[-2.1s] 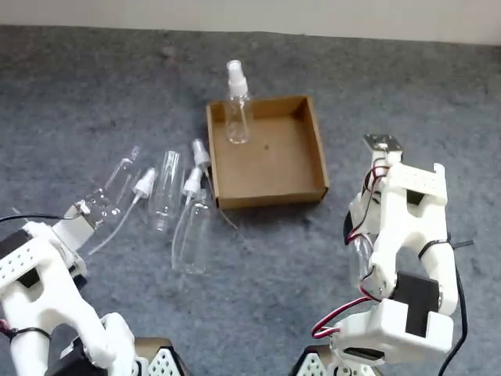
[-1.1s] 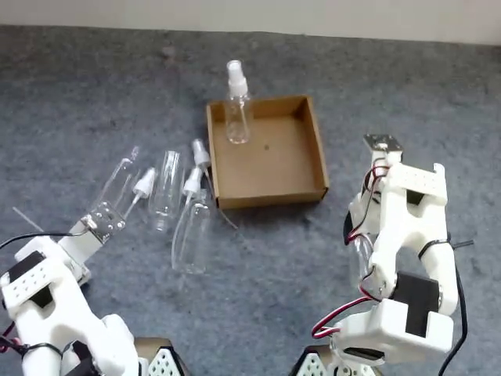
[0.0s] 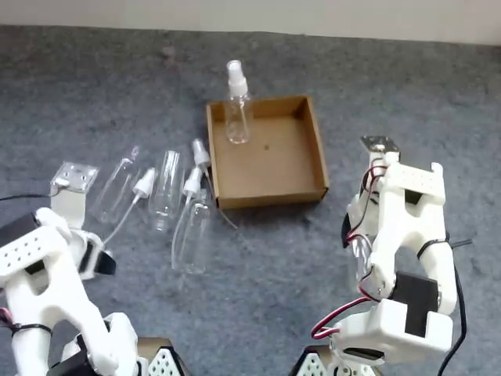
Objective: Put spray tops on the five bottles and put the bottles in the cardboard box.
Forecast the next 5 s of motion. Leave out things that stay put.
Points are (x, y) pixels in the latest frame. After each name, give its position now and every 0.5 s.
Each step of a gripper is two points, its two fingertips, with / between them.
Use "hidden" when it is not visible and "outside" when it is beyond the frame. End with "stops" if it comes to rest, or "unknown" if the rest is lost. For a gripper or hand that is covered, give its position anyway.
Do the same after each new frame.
clear plastic bottle: (361, 255) (361, 255) (374, 255) (393, 243) (403, 230) (405, 227) (405, 226) (393, 196) (384, 174) hidden hidden
white spray top with tube: hidden hidden hidden hidden (142, 231) (147, 232) (154, 233) (153, 202) (148, 176) (139, 169) (134, 164)
left gripper: (74, 260)/(108, 268) (82, 270)/(108, 290) (81, 263)/(98, 276) (74, 238)/(90, 245) (122, 209)/(138, 211) (140, 204)/(156, 206) (147, 205)/(163, 207) (146, 177)/(163, 178) (141, 154)/(158, 155) (132, 148)/(148, 150) (125, 138)/(141, 140)
right gripper: (344, 244)/(374, 247) (344, 244)/(374, 247) (357, 248)/(386, 252) (370, 227)/(406, 239) (385, 224)/(417, 232) (388, 225)/(418, 231) (390, 224)/(419, 230) (372, 190)/(405, 193) (356, 177)/(392, 176) (351, 209)/(384, 202) (346, 226)/(377, 215)

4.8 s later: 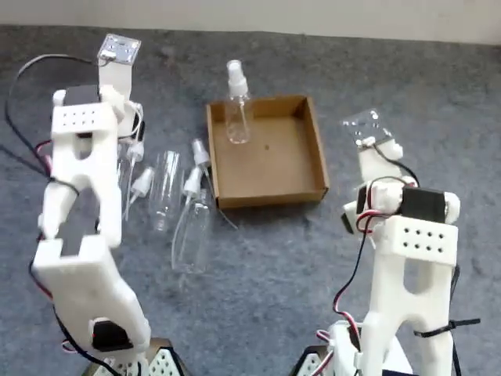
clear plastic bottle: hidden hidden hidden hidden hidden (219, 236) (213, 242) (213, 239) (222, 221) (227, 213) (232, 207)
white spray top with tube: (134, 164) hidden hidden hidden (106, 147) (117, 158) (129, 164) (156, 171) (183, 178) (195, 181) (208, 180)
left gripper: (127, 144)/(142, 146) (122, 129)/(138, 131) (117, 114)/(134, 115) (109, 103)/(126, 103) (93, 115)/(118, 113) (89, 132)/(120, 123) (95, 146)/(128, 132) (127, 154)/(157, 142) (155, 160)/(184, 152) (171, 163)/(200, 158) (182, 167)/(214, 167)
right gripper: (348, 229)/(379, 218) (343, 223)/(374, 210) (339, 216)/(370, 203) (314, 209)/(345, 193) (230, 211)/(258, 191) (195, 232)/(220, 211) (189, 244)/(216, 221) (189, 243)/(217, 220) (198, 228)/(228, 204) (200, 223)/(230, 193) (207, 218)/(234, 184)

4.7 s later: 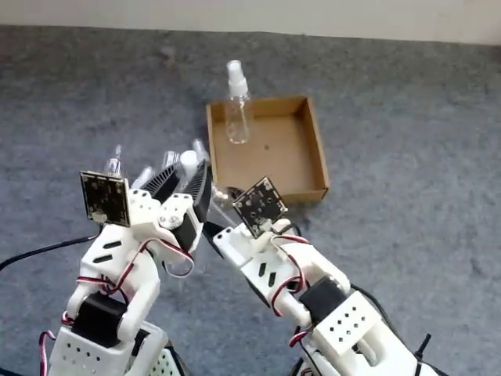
clear plastic bottle: (229, 210) (235, 206) (241, 201) (257, 179) (254, 139) (238, 127) (245, 152) (273, 140) (295, 111) (291, 111) (289, 112)
white spray top with tube: (200, 182) (213, 180) (225, 177) (248, 154) (248, 111) (232, 95) (238, 121) (273, 111) (298, 85) (296, 85) (294, 87)
left gripper: (177, 164)/(207, 161) (185, 170)/(219, 172) (194, 176)/(232, 183) (185, 175)/(224, 179) (180, 170)/(227, 179) (190, 174)/(247, 197) (187, 173)/(241, 196) (182, 168)/(240, 184) (182, 168)/(231, 179) stops
right gripper: (201, 221)/(230, 188) (210, 217)/(236, 181) (219, 212)/(242, 174) (233, 181)/(265, 155) (228, 135)/(269, 123) (213, 124)/(256, 113) (219, 148)/(260, 134) (252, 137)/(292, 127) (281, 114)/(311, 109) (276, 111)/(307, 108) (273, 113)/(308, 108)

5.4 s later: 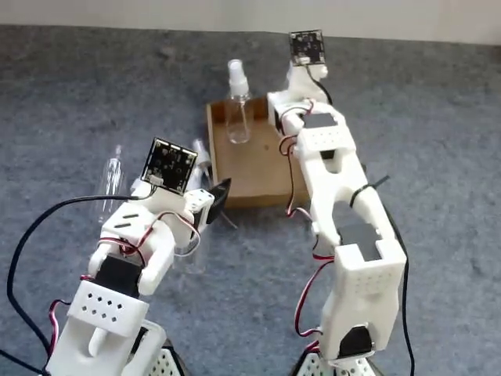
clear plastic bottle: (194, 234) (194, 234) (194, 234) (194, 234) (194, 234) hidden (199, 237) (268, 207) (379, 210) (398, 220) (396, 224)
white spray top with tube: (186, 204) (186, 204) (186, 204) (186, 204) (186, 204) (186, 204) (179, 202) (178, 201) (179, 201) (179, 201) (174, 199)
left gripper: (182, 168)/(231, 179) (134, 163)/(180, 169) (85, 157)/(129, 160) (43, 157)/(83, 157) (28, 174)/(66, 175) (31, 174)/(69, 175) (31, 174)/(70, 175) (101, 173)/(138, 187) (169, 180)/(199, 195) (184, 181)/(208, 195) (181, 175)/(199, 187)
right gripper: (271, 114)/(308, 108) (247, 121)/(291, 109) (224, 128)/(273, 109) (199, 148)/(250, 126) (176, 211)/(214, 198) (174, 239)/(211, 229) (179, 238)/(211, 231) (250, 209)/(283, 199) (360, 223)/(394, 224) (380, 232)/(413, 235) (379, 233)/(411, 237)

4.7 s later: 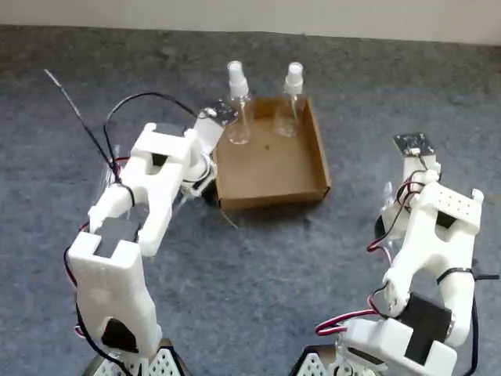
clear plastic bottle: (395, 224) (397, 224) (398, 224) (401, 214) (367, 203) (324, 191) (280, 180) (218, 237) stops
white spray top with tube: (179, 201) (171, 197) (158, 182) (152, 211) (149, 203) (145, 183) (141, 163) (106, 139) (125, 150) (143, 154) (160, 157)
left gripper: (185, 180)/(207, 194) (178, 172)/(194, 183) (162, 156)/(179, 163) (157, 178)/(175, 183) (145, 170)/(168, 173) (130, 151)/(159, 151) (116, 132)/(150, 130) (63, 122)/(98, 102) (88, 132)/(121, 112) (110, 134)/(142, 117) (132, 136)/(163, 122)
right gripper: (378, 233)/(410, 237) (380, 233)/(412, 237) (380, 233)/(412, 237) (385, 217)/(417, 222) (348, 206)/(381, 204) (300, 197)/(335, 186) (252, 188)/(290, 168) (193, 247)/(225, 219) stops

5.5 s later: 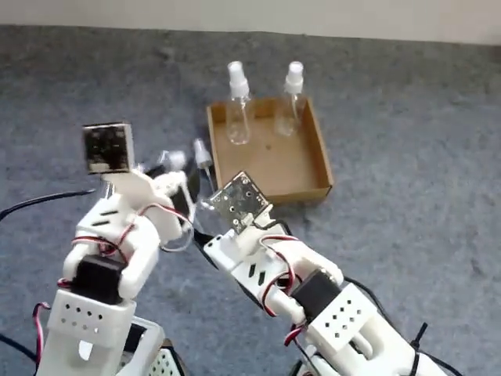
clear plastic bottle: (227, 226) (228, 222) (229, 219) (231, 210) (245, 168) (223, 140) (215, 164) (236, 139) (262, 100) (250, 113) (236, 129)
white spray top with tube: (190, 180) (195, 185) (198, 189) (210, 181) (239, 138) (209, 106) (209, 130) (237, 110) (270, 77) (257, 93) (243, 110)
left gripper: (162, 166)/(193, 161) (167, 171)/(200, 166) (171, 176)/(204, 171) (171, 180)/(209, 176) (161, 184)/(204, 183) (174, 186)/(226, 209) (177, 175)/(223, 205) (168, 174)/(200, 191) (157, 177)/(174, 177) (155, 177)/(168, 175) (155, 177)/(168, 175)
right gripper: (193, 231)/(231, 204) (196, 229)/(232, 201) (198, 228)/(233, 199) (207, 217)/(241, 193) (227, 171)/(264, 155) (199, 149)/(238, 130) (195, 168)/(235, 148) (219, 146)/(257, 129) (247, 112)/(283, 100) (235, 121)/(270, 110) (222, 133)/(257, 121)

